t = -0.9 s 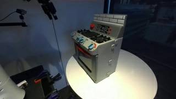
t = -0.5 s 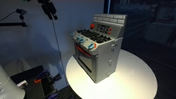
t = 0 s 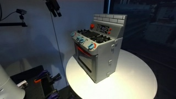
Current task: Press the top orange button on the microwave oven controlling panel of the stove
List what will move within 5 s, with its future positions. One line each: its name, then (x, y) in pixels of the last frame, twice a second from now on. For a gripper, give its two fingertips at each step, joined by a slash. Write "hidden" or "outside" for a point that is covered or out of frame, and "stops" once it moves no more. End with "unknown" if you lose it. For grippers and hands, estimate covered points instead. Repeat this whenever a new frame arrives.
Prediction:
gripper: (60, 17)/(56, 17) (67, 10)/(64, 11) (77, 11)/(74, 11) (90, 13)/(86, 13) (95, 15)/(91, 15) (95, 15)/(91, 15) (98, 19)/(94, 18) (103, 24)/(99, 23) (108, 29)/(104, 27) (111, 30)/(106, 28) (112, 30)/(108, 28)

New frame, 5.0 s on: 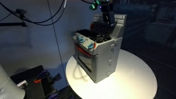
gripper: (112, 30)/(108, 28) (113, 31)/(109, 29) (113, 32)/(109, 30) (113, 32)/(110, 30) (114, 32)/(110, 30) (113, 32)/(110, 30) (112, 32)/(108, 30) (106, 31)/(103, 28) (98, 27)/(94, 25) (89, 21)/(84, 20) (79, 17)/(74, 16)

